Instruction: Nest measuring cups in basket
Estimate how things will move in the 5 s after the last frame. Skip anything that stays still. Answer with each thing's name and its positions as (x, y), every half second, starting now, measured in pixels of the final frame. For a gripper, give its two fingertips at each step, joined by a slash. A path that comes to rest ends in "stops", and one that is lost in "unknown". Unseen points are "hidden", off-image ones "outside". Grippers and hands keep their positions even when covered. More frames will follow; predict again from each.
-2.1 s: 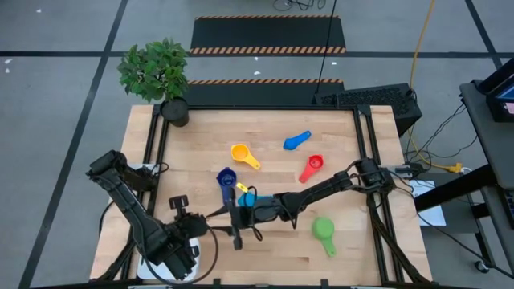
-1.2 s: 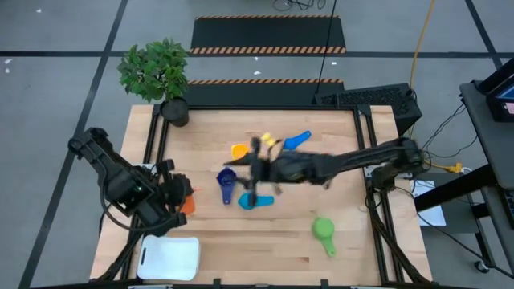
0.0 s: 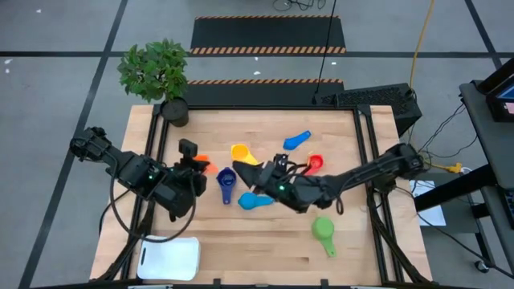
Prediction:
orange measuring cup: (203, 165) (211, 149) (211, 149) (209, 147) (204, 144) (200, 168) (201, 200) (199, 213) (199, 219) (200, 219) (198, 214)
robot's left gripper: (209, 162)/(209, 162) (220, 150)/(220, 151) (219, 149)/(219, 150) (219, 149)/(219, 151) (205, 150)/(209, 162) (168, 165)/(168, 169) (159, 188)/(157, 193) (171, 215)/(166, 219) (184, 217)/(181, 220) (187, 213)/(183, 216) (185, 210)/(181, 213)
robot's right gripper: (233, 163)/(233, 166) (226, 165)/(223, 173) (223, 152)/(220, 160) (221, 155)/(221, 156) (215, 152)/(215, 152) (214, 179)/(214, 179) (218, 211)/(218, 211) (221, 230)/(221, 230) (221, 233)/(221, 233) (220, 230)/(220, 230) (220, 224)/(220, 224)

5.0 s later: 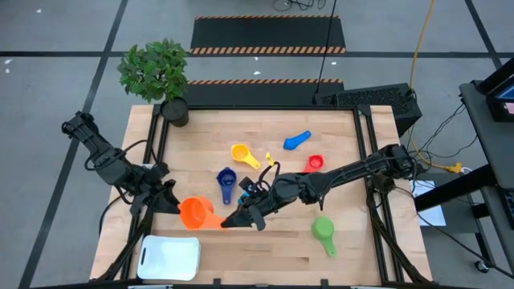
orange measuring cup: (198, 214) (199, 221) (200, 221) stops
robot's left gripper: (185, 210)/(181, 213) (178, 218)/(174, 222) (177, 220)/(174, 224) (178, 219)/(175, 222) (185, 221)/(182, 224) (189, 223)/(186, 227) (185, 228)/(181, 231) (186, 219)/(184, 222) (190, 214)/(187, 217) (189, 216)/(186, 219) (187, 218)/(187, 218)
robot's right gripper: (220, 224)/(220, 224) (222, 230)/(222, 230) (223, 231)/(223, 231) (223, 233)/(223, 233) (223, 233)/(223, 233) (227, 238)/(227, 238) (227, 231)/(227, 231) stops

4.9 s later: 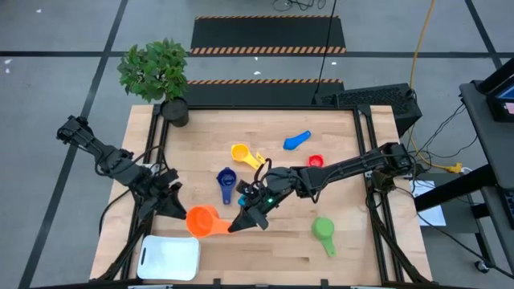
orange measuring cup: (205, 222) (197, 224) (184, 232) (170, 244) (166, 254) (169, 257) (173, 252) (169, 253) (164, 257) stops
robot's left gripper: (188, 217)/(186, 218) (183, 218)/(183, 218) (163, 228)/(163, 228) (154, 238)/(154, 238) (147, 252)/(147, 253) (152, 257)/(152, 257) (156, 251)/(156, 251) (155, 249)/(155, 251) (151, 250)/(151, 252) (162, 243)/(162, 245) (175, 235)/(175, 237)
robot's right gripper: (227, 229)/(227, 229) (222, 220)/(222, 219) (221, 217)/(223, 214) (223, 220)/(225, 217) (224, 221)/(226, 218) (225, 223)/(227, 219) (225, 224)/(227, 220) (225, 224)/(227, 220) (224, 221)/(226, 217) (222, 210)/(225, 207) (223, 208)/(227, 206)

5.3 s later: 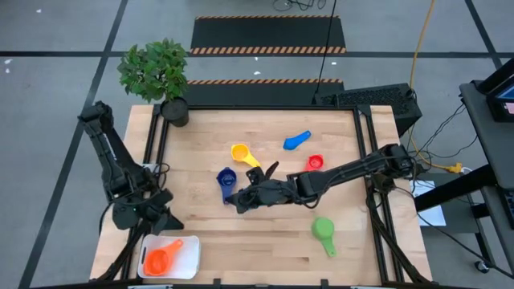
robot's left gripper: (183, 227)/(184, 229) (191, 218)/(191, 220) (195, 210)/(196, 212) (196, 206)/(198, 207) (198, 203)/(200, 204) (202, 197)/(203, 197) (202, 196)/(203, 197) (202, 196)/(203, 197) (201, 198)/(203, 200) stops
robot's right gripper: (225, 198)/(230, 196) (228, 169)/(234, 169) (237, 169)/(243, 169) (259, 195)/(267, 191) (308, 199)/(315, 191) (331, 235)/(338, 229) (328, 254)/(341, 247) (324, 255)/(337, 249) (322, 260)/(336, 254) (322, 257)/(332, 254) (325, 255)/(331, 253)

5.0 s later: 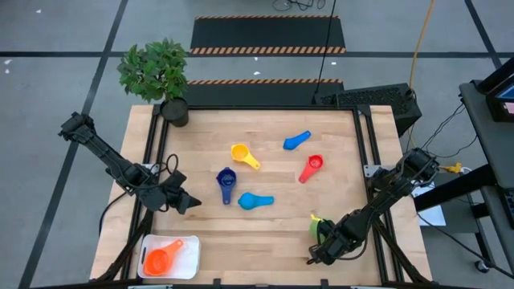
green measuring cup: (321, 235) (308, 239) (294, 243) (282, 244) (275, 235) (264, 209) (260, 195) (260, 188) (260, 184) stops
robot's left gripper: (200, 202)/(201, 203) (200, 202)/(201, 204) (201, 200)/(202, 203) (206, 202)/(206, 207) (213, 192)/(210, 205) (225, 192)/(222, 205) (236, 177)/(234, 190) (239, 172)/(235, 184) (240, 165)/(236, 178) (251, 169)/(247, 180) (248, 173)/(245, 178)
robot's right gripper: (325, 255)/(331, 253) (322, 258)/(328, 256) (304, 267)/(309, 265) (296, 272)/(298, 270) (299, 260)/(300, 260) (283, 230)/(283, 232) (281, 218)/(280, 220) (283, 215)/(281, 217) (283, 213)/(280, 215) stops

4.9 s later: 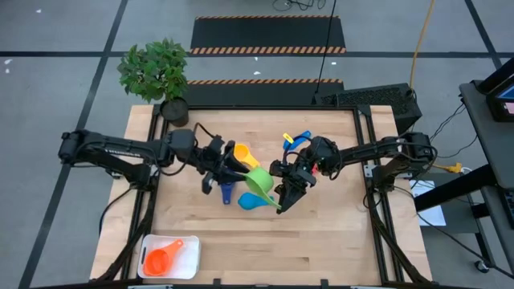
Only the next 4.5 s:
orange measuring cup: (161, 259) (161, 259) (161, 259) (161, 259) (161, 259) (161, 259) (164, 258) (168, 256) (173, 253) (178, 258)
green measuring cup: (260, 183) (260, 185) (241, 181) (215, 184) (188, 216) (166, 235) (159, 240) (163, 241) (166, 242) (170, 254)
robot's left gripper: (249, 173)/(246, 179) (244, 178)/(244, 179) (236, 175)/(236, 175) (196, 177)/(196, 177) (175, 213)/(175, 213) (154, 229)/(154, 229) (147, 235)/(147, 235) (147, 239)/(147, 239) (158, 238)/(158, 238) (161, 250)/(161, 250)
robot's right gripper: (282, 210)/(279, 212) (282, 210)/(279, 212) (278, 209)/(274, 212) (269, 212)/(267, 214) (259, 208)/(257, 209) (251, 206)/(250, 208) (246, 198)/(246, 199) (246, 197)/(246, 198) (247, 199)/(246, 200) (247, 202)/(247, 203)

